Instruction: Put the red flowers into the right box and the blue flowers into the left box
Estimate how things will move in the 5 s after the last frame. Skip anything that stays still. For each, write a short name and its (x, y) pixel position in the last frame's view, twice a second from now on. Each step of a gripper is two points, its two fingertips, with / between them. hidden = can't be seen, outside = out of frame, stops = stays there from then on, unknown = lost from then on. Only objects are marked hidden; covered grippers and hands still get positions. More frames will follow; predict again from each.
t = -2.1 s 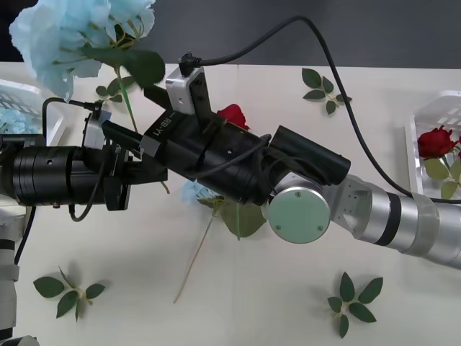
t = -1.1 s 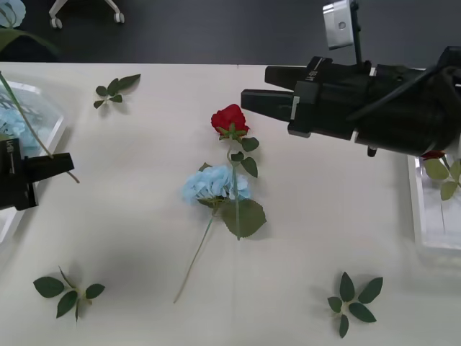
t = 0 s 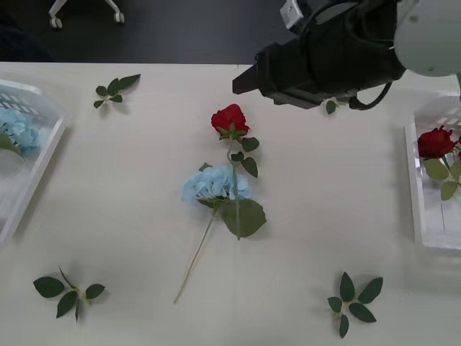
robot's left gripper: outside outside outside outside outside (73, 177)/(32, 172) (146, 198)/(108, 183) (183, 219)/(148, 199) (205, 235)/(172, 214) (211, 245)/(178, 226) (214, 249)/(181, 230)
robot's right gripper: (237, 86)/(272, 97) (217, 119)/(253, 128) (220, 130)/(254, 139) (229, 137)/(260, 145) (228, 141)/(259, 147) (238, 140)/(268, 147) (229, 140)/(258, 147) (227, 150)/(258, 154) (216, 142)/(248, 146) (221, 149)/(252, 151) (220, 150)/(250, 151)

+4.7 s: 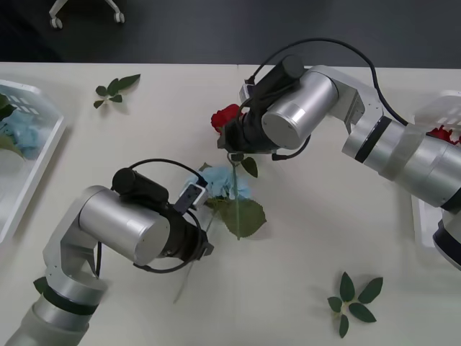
blue hydrangea: (220, 210) (221, 209) (221, 208) (221, 207) (145, 175) (68, 143) (19, 151) (1, 173) hidden hidden hidden
red rose: (235, 150) (238, 151) (241, 152) (244, 154) (275, 136) (305, 117) (373, 98) (441, 82) (460, 78) hidden (458, 137)
robot's left gripper: (209, 248)/(177, 229) (215, 251)/(185, 232) (206, 242)/(202, 240) (203, 237)/(202, 236) (169, 221)/(168, 221) (88, 191)/(88, 191) (3, 158)/(3, 158) outside outside outside outside
robot's right gripper: (221, 144)/(251, 145) (224, 153)/(254, 153) (227, 154)/(255, 155) (239, 155)/(242, 155) (249, 139)/(250, 139) (287, 121)/(287, 121) (375, 85)/(376, 85) (460, 94)/outside outside outside outside

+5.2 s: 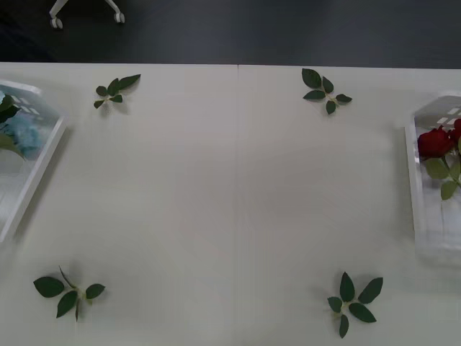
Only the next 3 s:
robot's left gripper: outside (51, 163)/(14, 153) (73, 173)/(57, 144) (90, 176)/(89, 138) (104, 180)/(104, 139) stops
robot's right gripper: outside outside (460, 104)/outside (366, 165)/(401, 130) (352, 191)/(372, 135) (353, 223)/(365, 169) (349, 214)/(364, 162)

